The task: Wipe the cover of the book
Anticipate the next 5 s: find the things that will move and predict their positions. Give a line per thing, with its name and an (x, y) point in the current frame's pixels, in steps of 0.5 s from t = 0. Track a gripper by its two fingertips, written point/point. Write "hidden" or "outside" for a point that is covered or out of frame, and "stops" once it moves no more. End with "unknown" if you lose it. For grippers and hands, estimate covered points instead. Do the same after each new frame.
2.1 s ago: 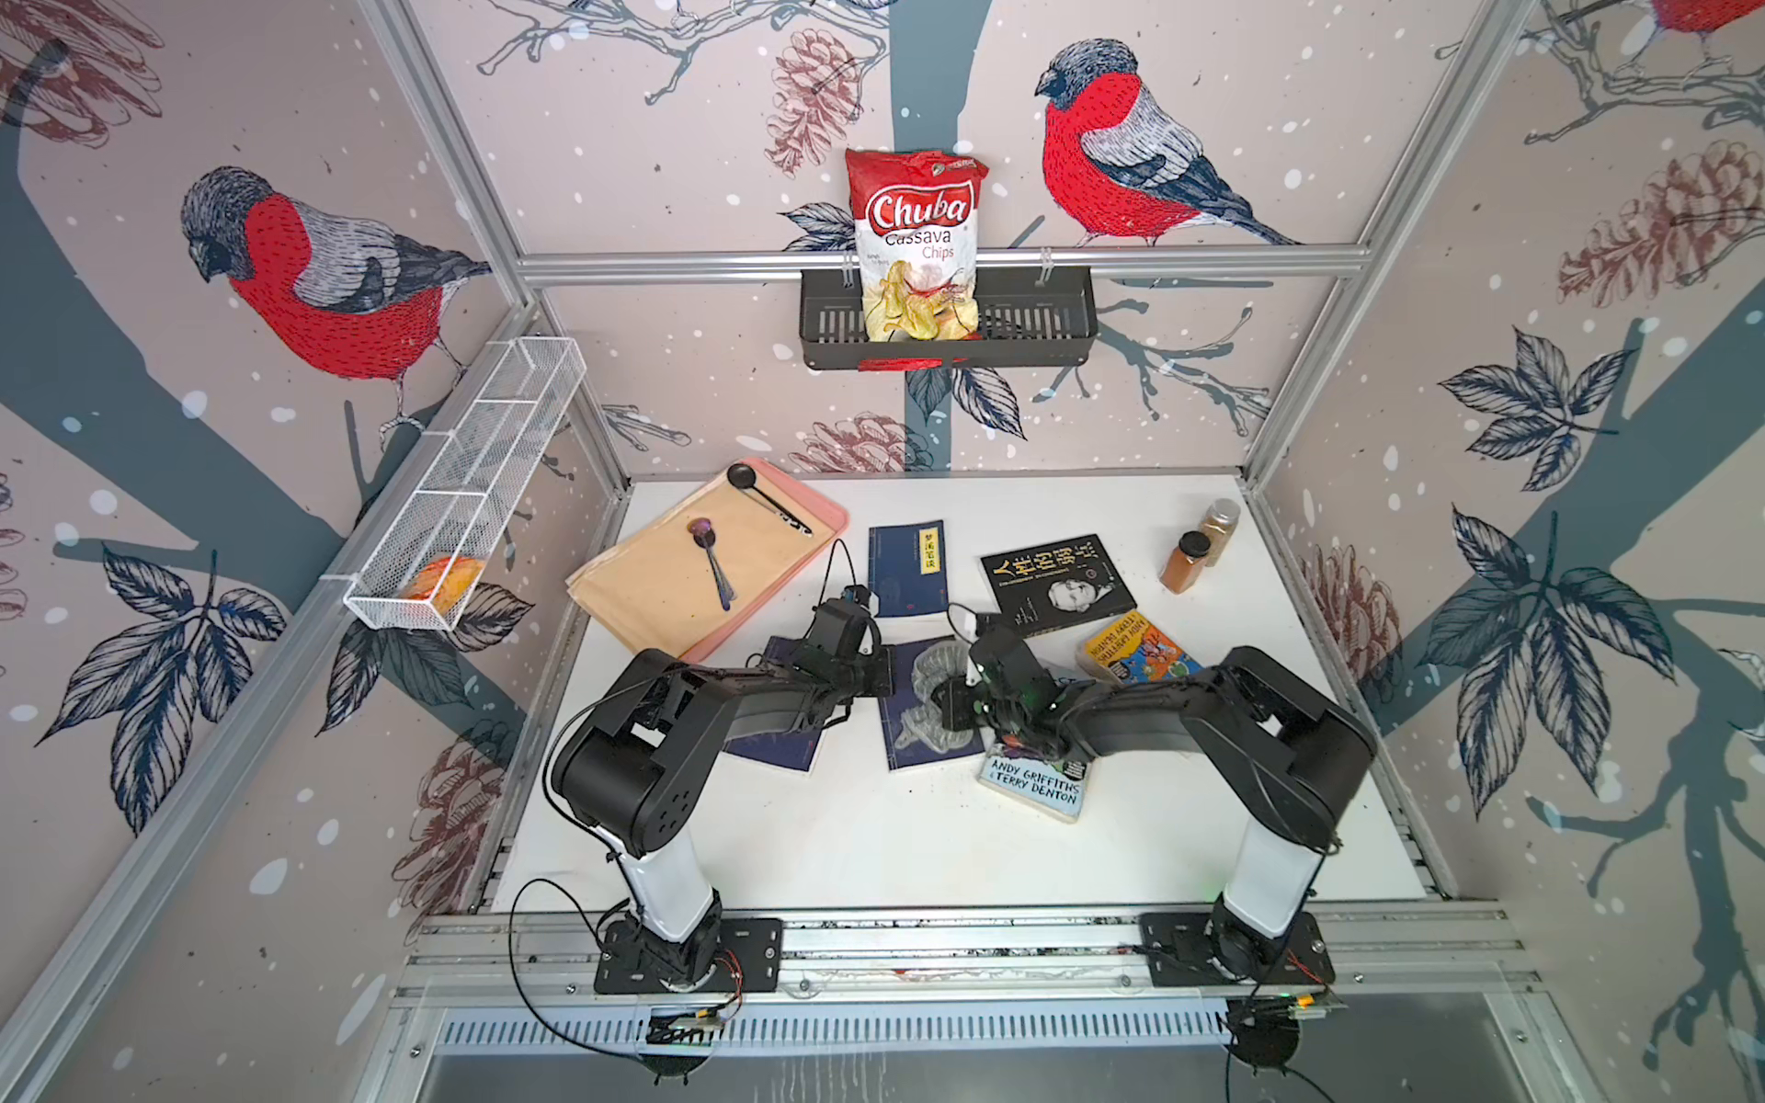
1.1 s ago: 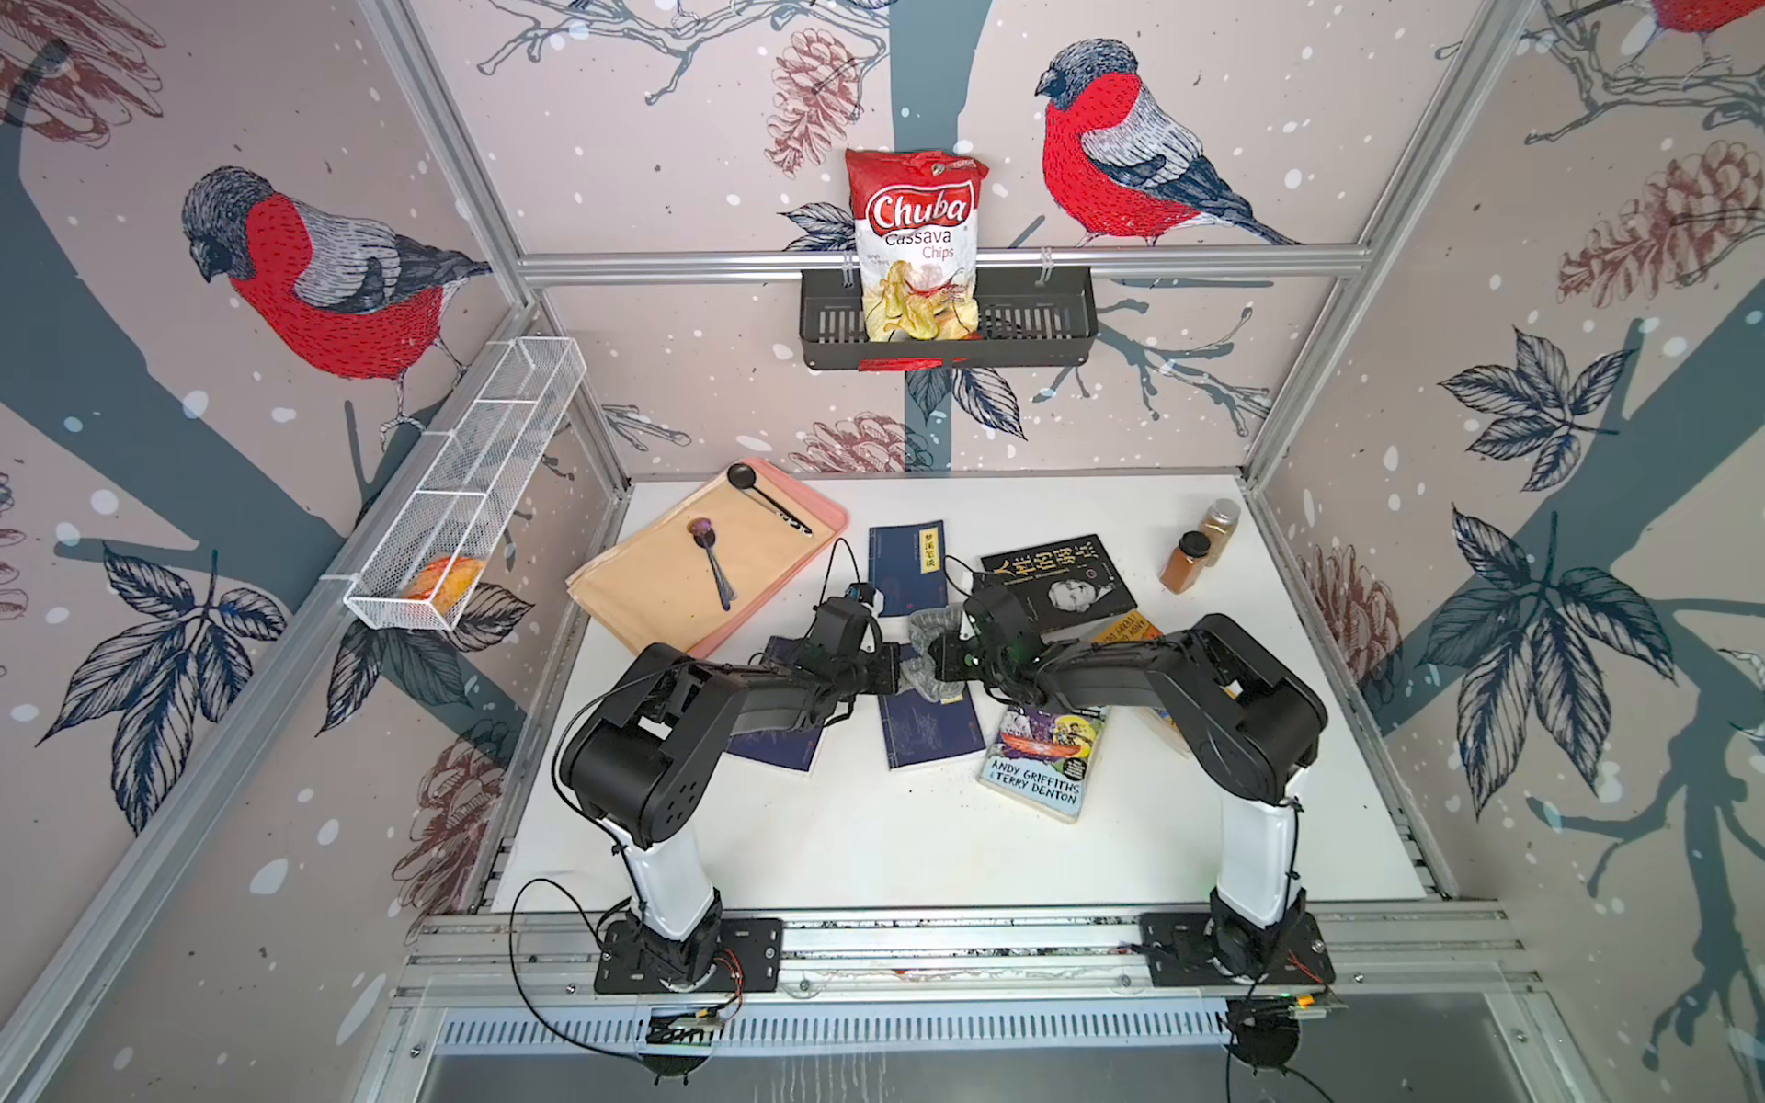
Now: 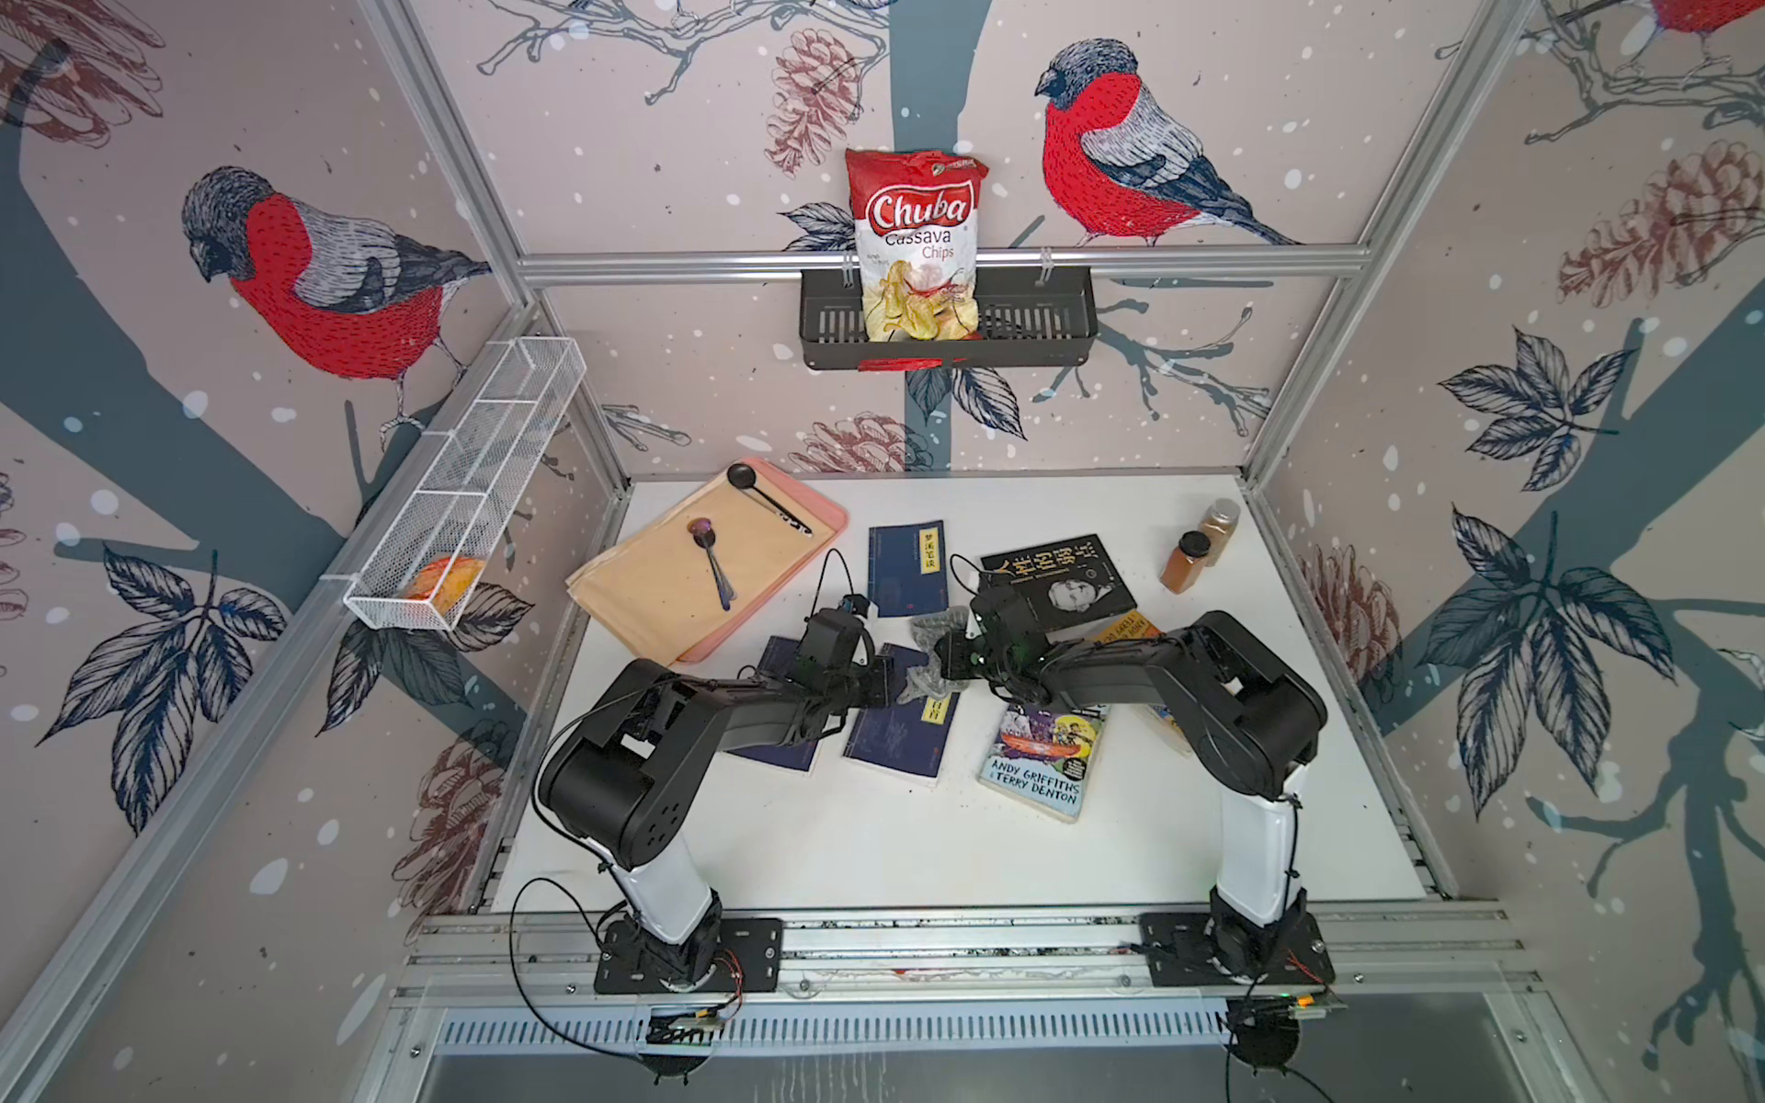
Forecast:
grey cloth: (932, 656) (943, 709) (938, 695) (933, 681) (925, 673) (905, 688) (893, 700) stops
robot's right gripper: (939, 650)/(942, 650) (939, 699)/(943, 698) (944, 678)/(947, 678) (958, 659)/(961, 658) (915, 667)/(918, 666) (892, 708)/(895, 707) (883, 653)/(886, 653) (886, 715)/(889, 714) (888, 666)/(891, 665) (883, 690)/(885, 689) (884, 710)/(887, 709)

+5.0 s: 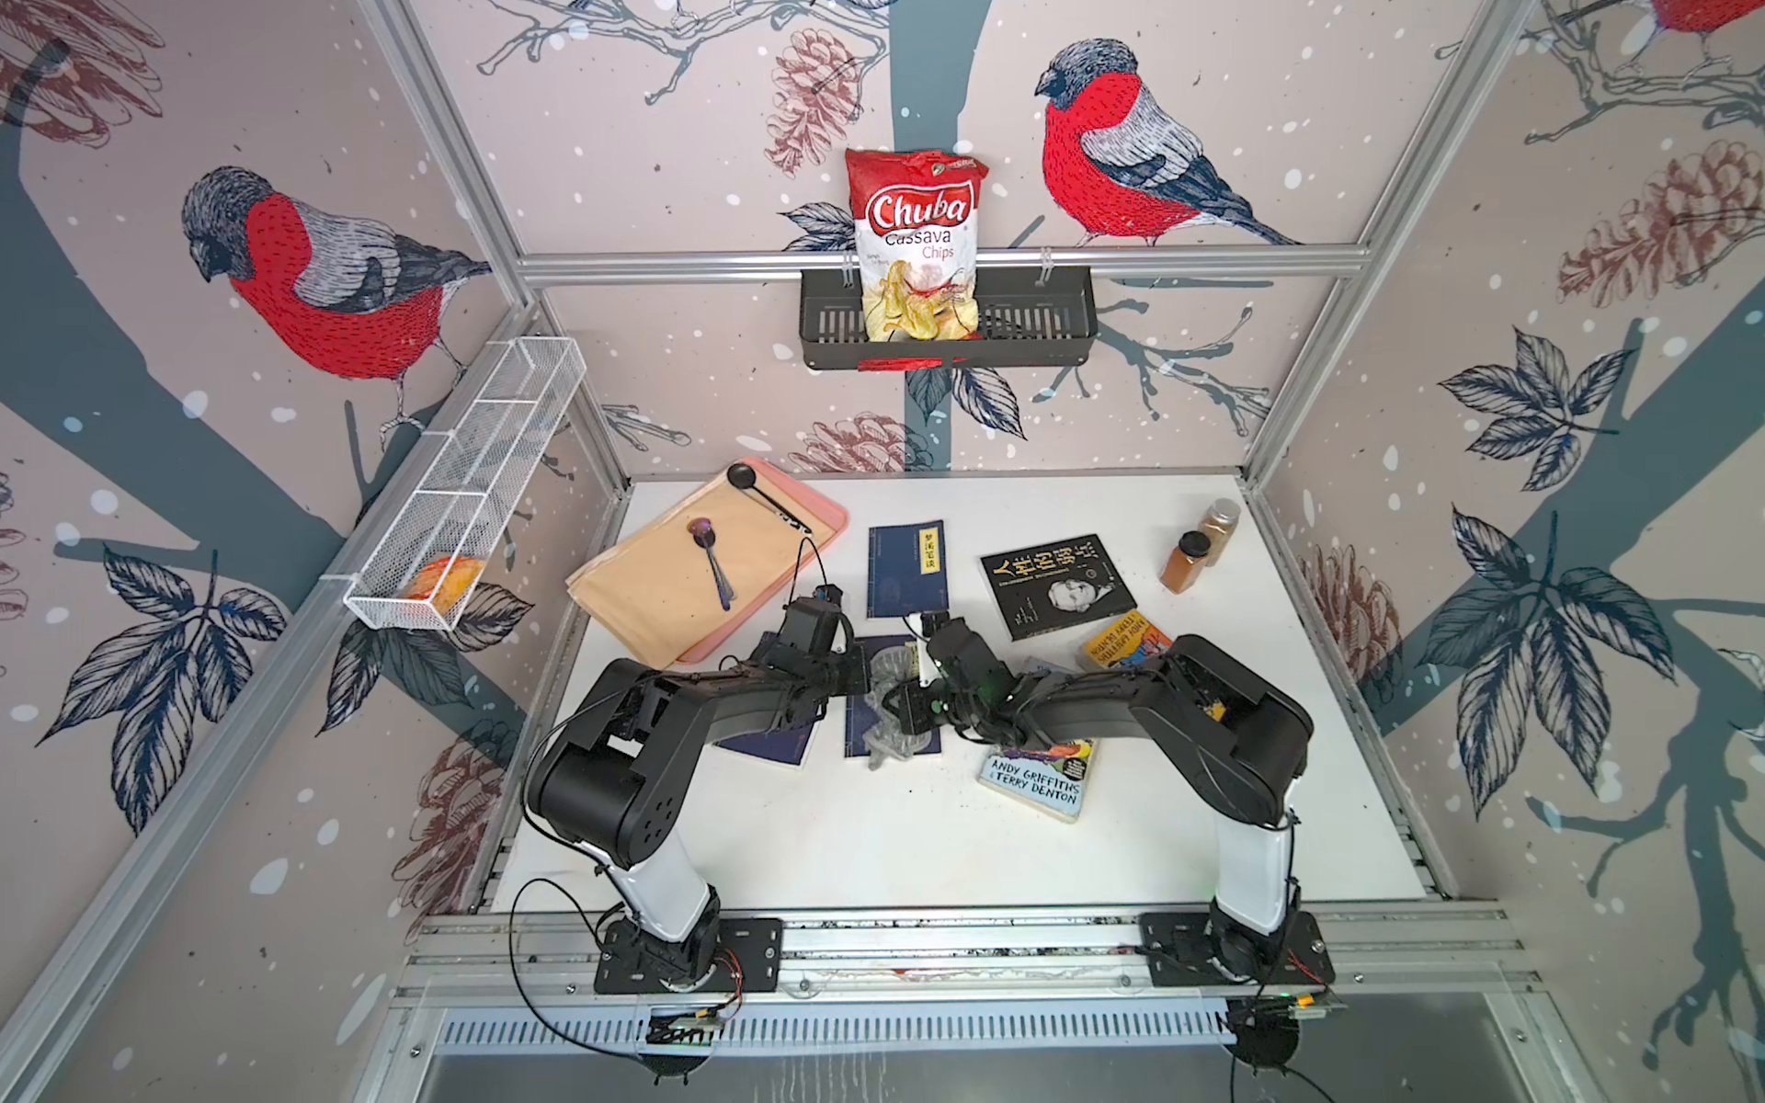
grey cloth: (896, 703) (906, 660) (923, 685) (934, 680) (928, 670) (901, 674) (876, 679) (872, 680) (876, 672) (870, 654) (877, 677)
robot's left gripper: (864, 665)/(865, 665) (867, 663)/(868, 663) (872, 661)/(873, 661) (865, 670)/(866, 670) (875, 684)/(876, 684) (858, 717)/(859, 717) (859, 721)/(860, 720) (866, 713)/(867, 713) (868, 710)/(869, 710) (865, 710)/(866, 709) (843, 642)/(844, 642)
robot's right gripper: (885, 703)/(888, 703) (908, 646)/(910, 646) (915, 710)/(918, 709) (934, 671)/(937, 671) (935, 645)/(939, 645) (900, 654)/(903, 653) (862, 680)/(865, 679) (852, 666)/(855, 665) (869, 683)/(871, 682) (863, 647)/(865, 647) (861, 666)/(864, 665)

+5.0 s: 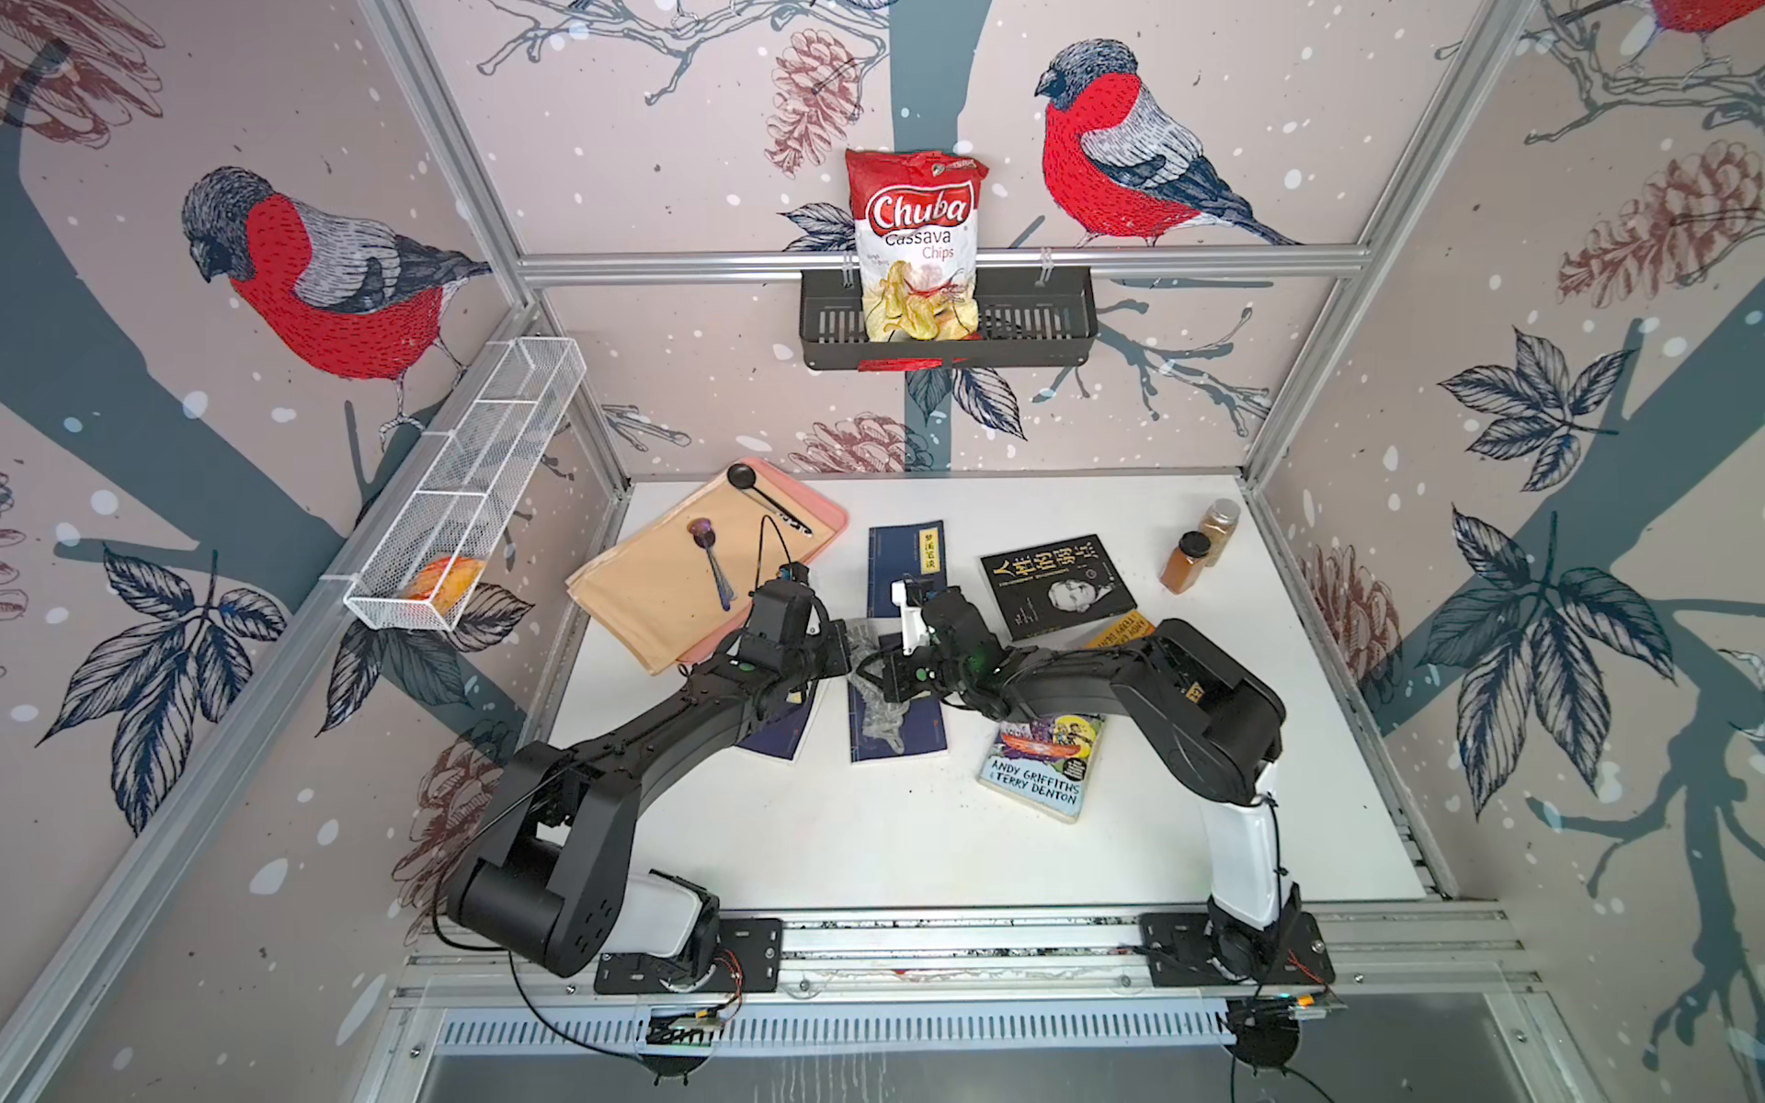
grey cloth: (877, 678) (864, 716) (866, 729) (867, 730) (871, 741) (892, 727) (971, 703) (1096, 714) (1111, 711) (1088, 688) (1064, 663)
light blue Treehouse paperback: (1045, 736) (1045, 736) (1045, 736) (1045, 736) (1045, 736) (1045, 736) (1045, 736) (1045, 736) (1037, 733) (1023, 722) (1011, 715)
robot's left gripper: (842, 639)/(843, 639) (852, 645)/(853, 645) (859, 651)/(860, 651) (864, 645)/(864, 645) (866, 643)/(867, 643) (867, 642)/(867, 642) (867, 641)/(867, 641) (896, 637)/(897, 637) (955, 663)/(960, 664) (971, 702)/(975, 703) (954, 683)/(958, 684)
robot's right gripper: (857, 668)/(859, 667) (861, 717)/(864, 715) (855, 732)/(857, 731) (858, 747)/(860, 746) (869, 687)/(872, 686) (877, 710)/(879, 710) (947, 683)/(949, 683) (1103, 687)/(1107, 688) (1100, 715)/(1104, 717) (1069, 699)/(1072, 700) (1047, 671)/(1050, 671)

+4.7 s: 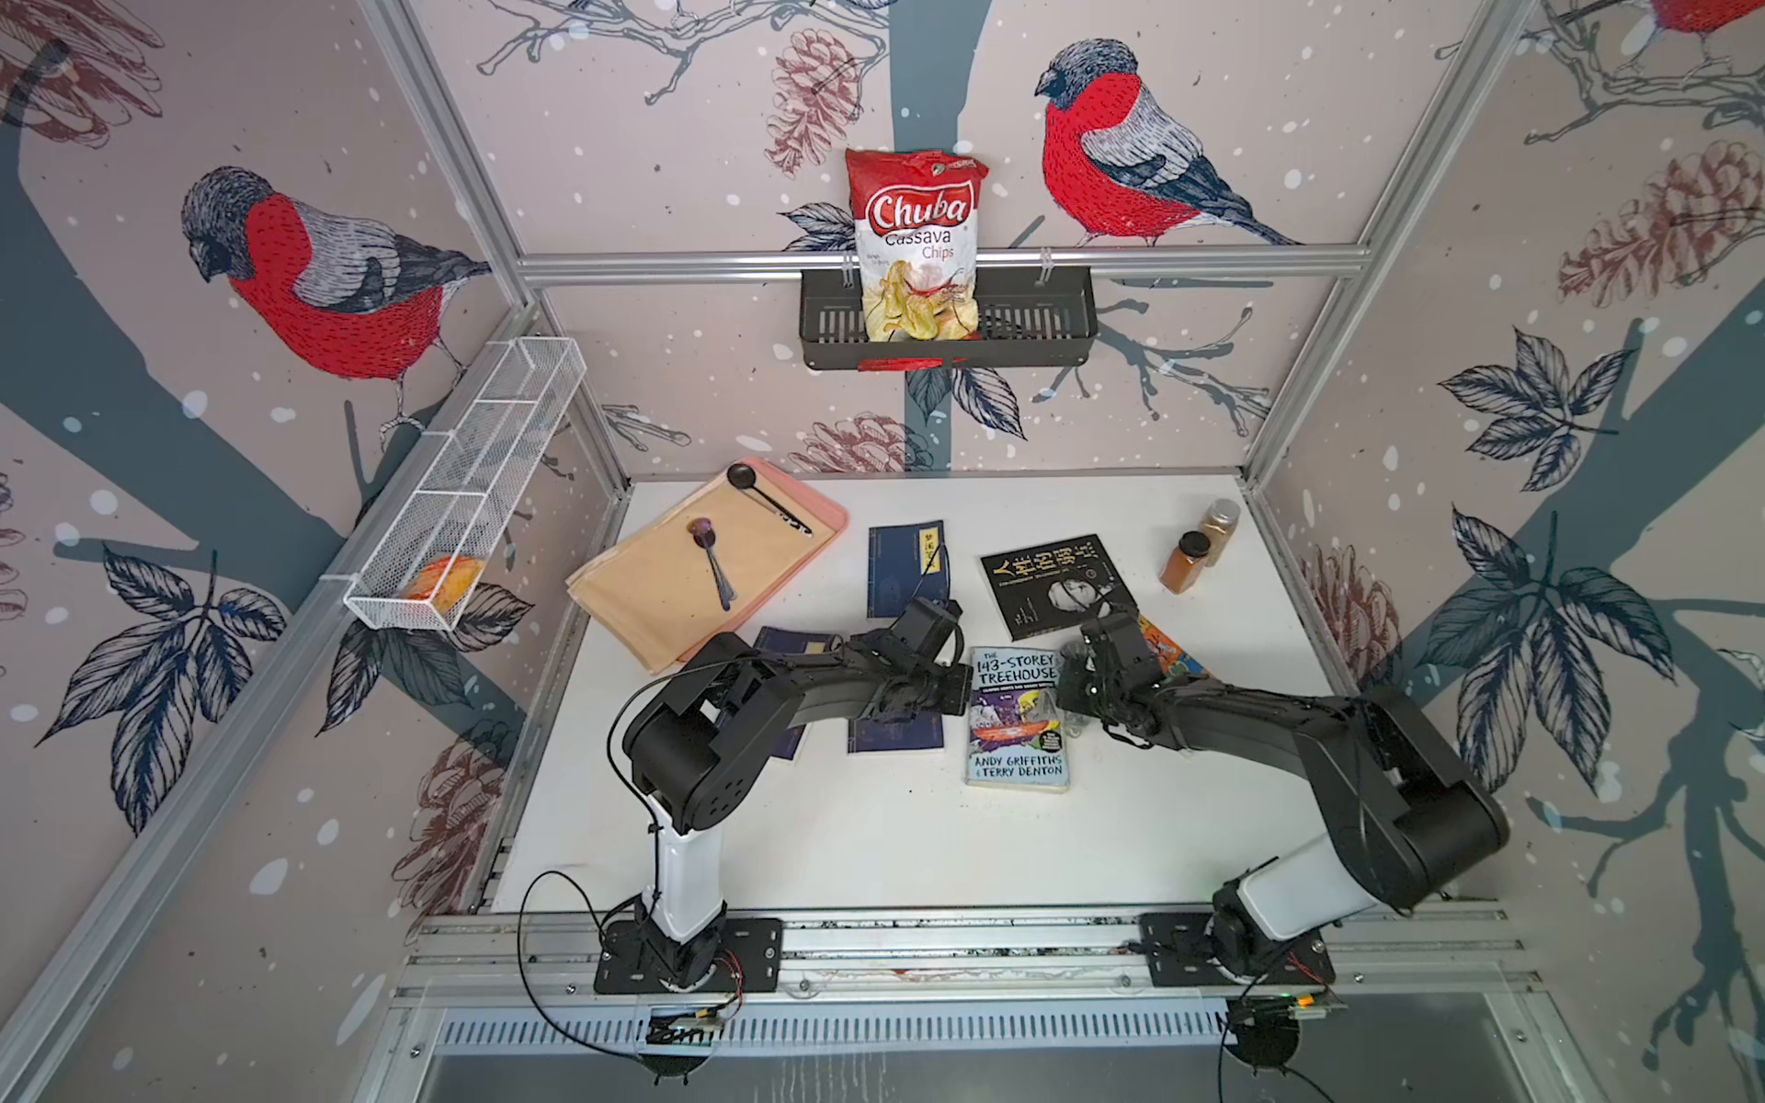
grey cloth: (1078, 678) (1055, 653) (1032, 628) (1018, 606) (1002, 618) (1002, 679) (998, 695) (992, 701) (979, 704) stops
light blue Treehouse paperback: (1018, 717) (1006, 714) (995, 710) stops
robot's left gripper: (969, 693)/(972, 693) (958, 668)/(961, 668) (960, 661)/(961, 661) (943, 651)/(944, 651) (943, 648)/(943, 648) (947, 630)/(956, 631) (959, 631)/(971, 632) (979, 631)/(988, 633) (913, 628)/(922, 629) stops
robot's right gripper: (1062, 685)/(1065, 686) (1045, 662)/(1048, 663) (1027, 640)/(1031, 640) (1005, 631)/(1008, 631) (996, 624)/(999, 623) (992, 694)/(1013, 687) (970, 692)/(1014, 677) (1002, 681)/(1050, 663) (961, 703)/(1008, 656) (965, 758)/(1001, 706) (959, 728)/(983, 698)

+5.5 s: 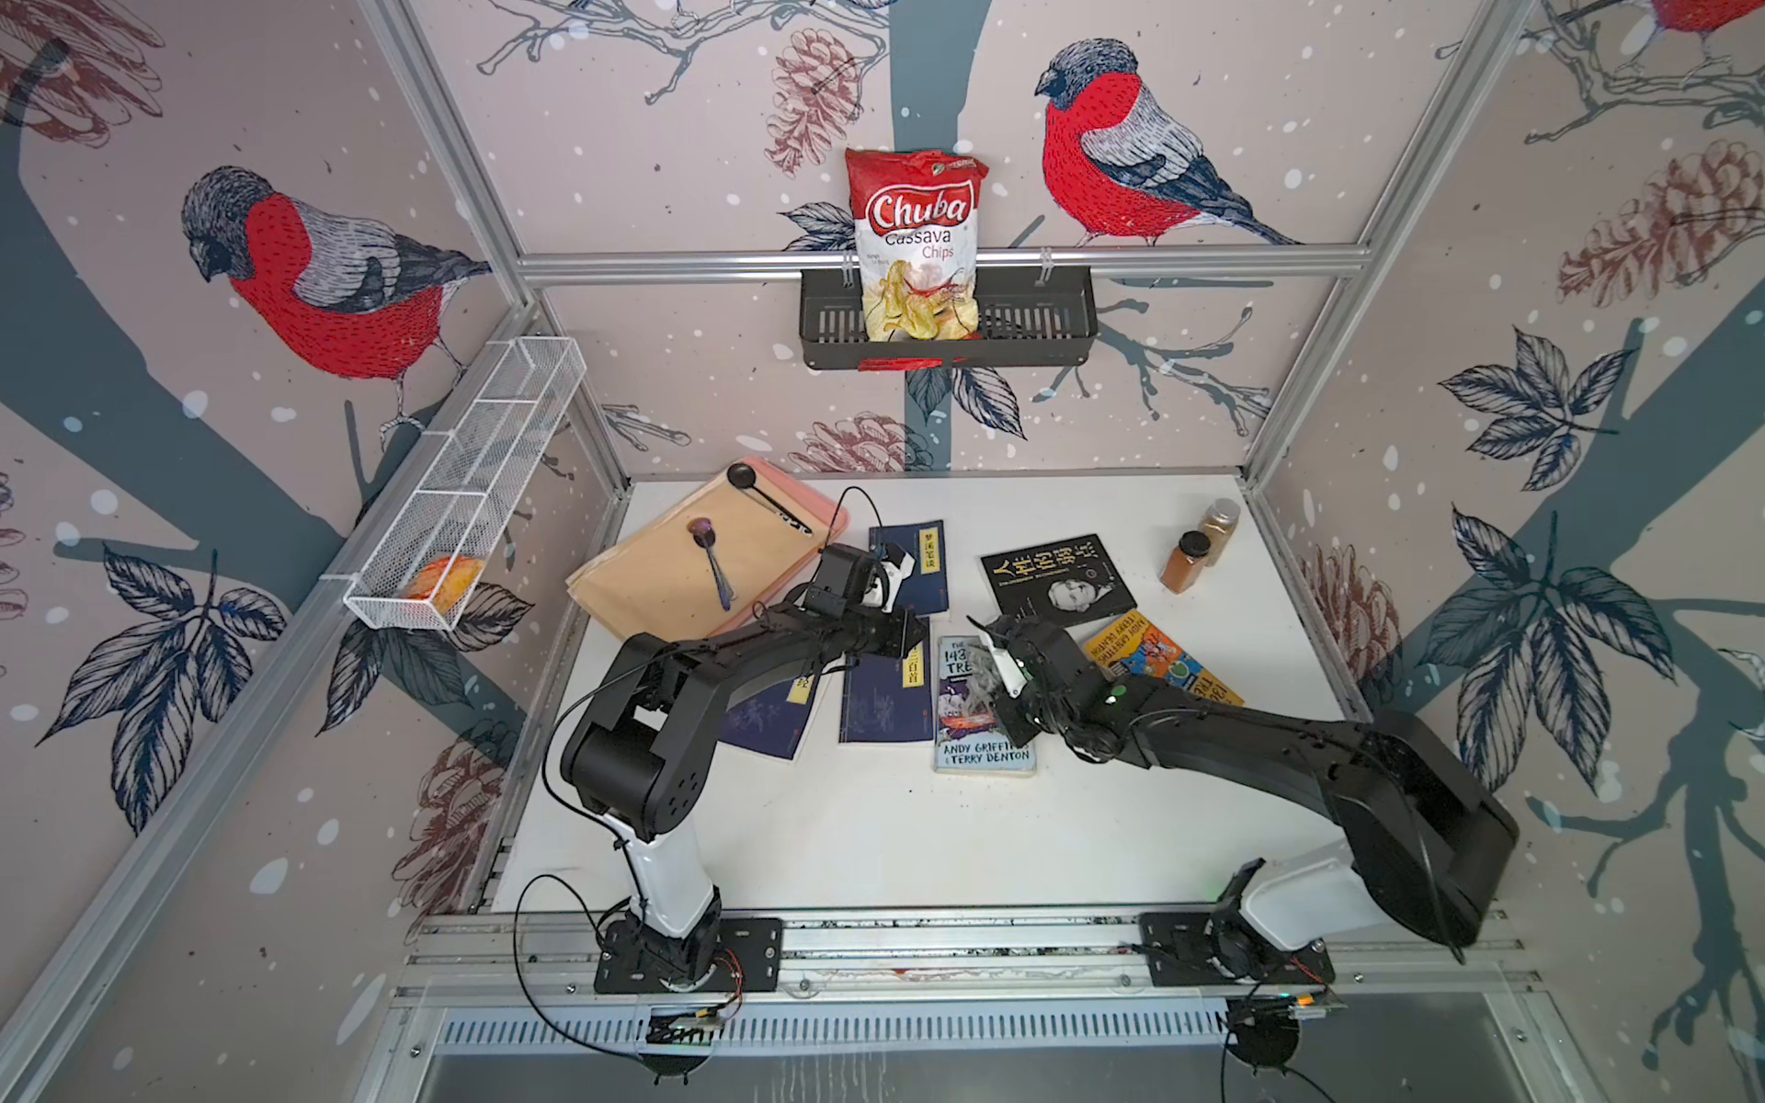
robot's left gripper: (921, 631)/(927, 632) (951, 641)/(951, 641) (960, 637)/(961, 637) (958, 640)/(958, 641) (959, 639)/(960, 639) (958, 639)/(960, 639) (959, 639)/(960, 640) (960, 641)/(961, 641) (962, 634)/(963, 635) (957, 636)/(958, 637) (951, 643)/(952, 643)
robot's right gripper: (994, 694)/(997, 692) (986, 741)/(989, 740) (980, 738)/(983, 737) (995, 736)/(999, 736) (974, 730)/(977, 730) (992, 735)/(996, 735) (991, 729)/(994, 729) (948, 727)/(951, 727) (988, 728)/(992, 729) (997, 728)/(1000, 729) (1006, 730)/(1009, 731)

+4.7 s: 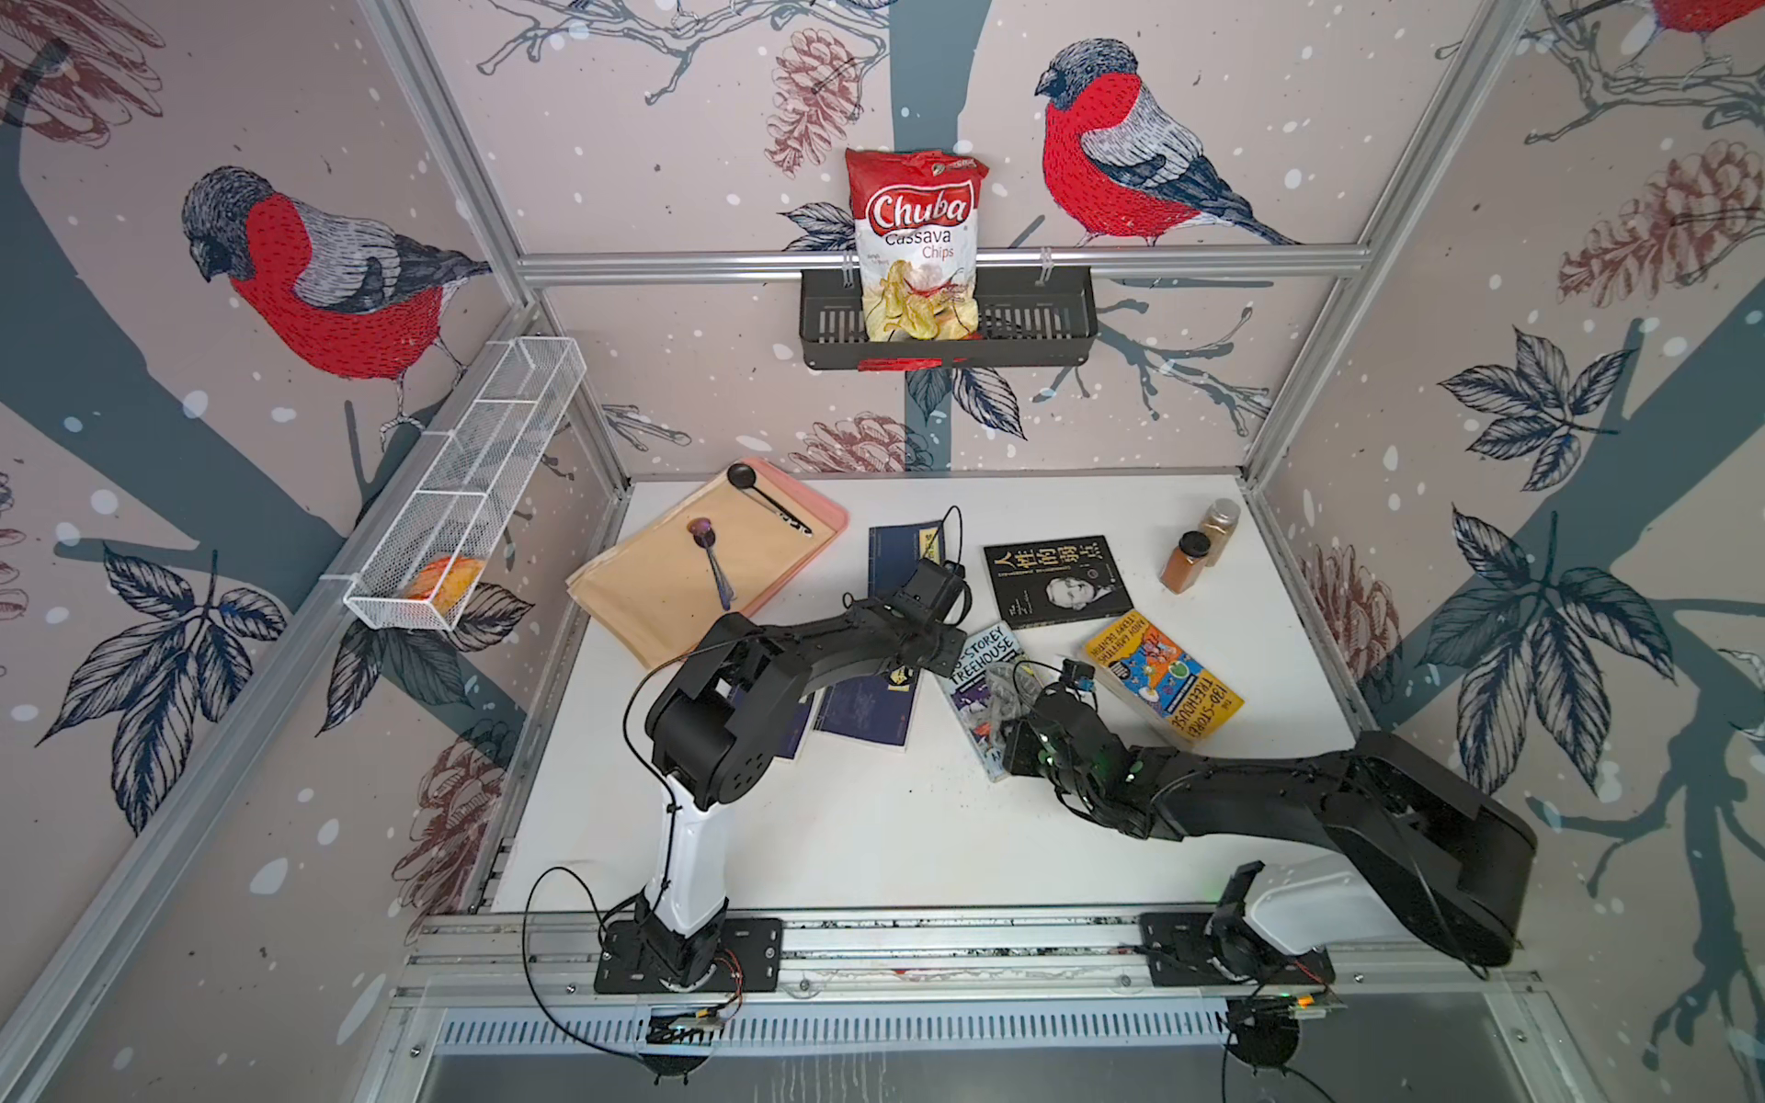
grey cloth: (1029, 709) (1031, 709) (1018, 703) (1024, 703) (1028, 705) (1035, 702) (1025, 685) (1023, 676) (1028, 671) (1021, 663) (1010, 655)
robot's left gripper: (943, 645)/(944, 646) (971, 664)/(972, 665) stops
robot's right gripper: (1006, 729)/(1009, 729) (1007, 732)/(1011, 732) (1001, 735)/(1004, 735) (1040, 726)/(1044, 727) (1002, 727)/(1005, 728) (1032, 709)/(1035, 710) (1012, 669)/(1015, 670) (1029, 691)/(1033, 692) (1024, 679)/(1028, 680) (1027, 688)/(1032, 690) (1003, 671)/(1007, 672)

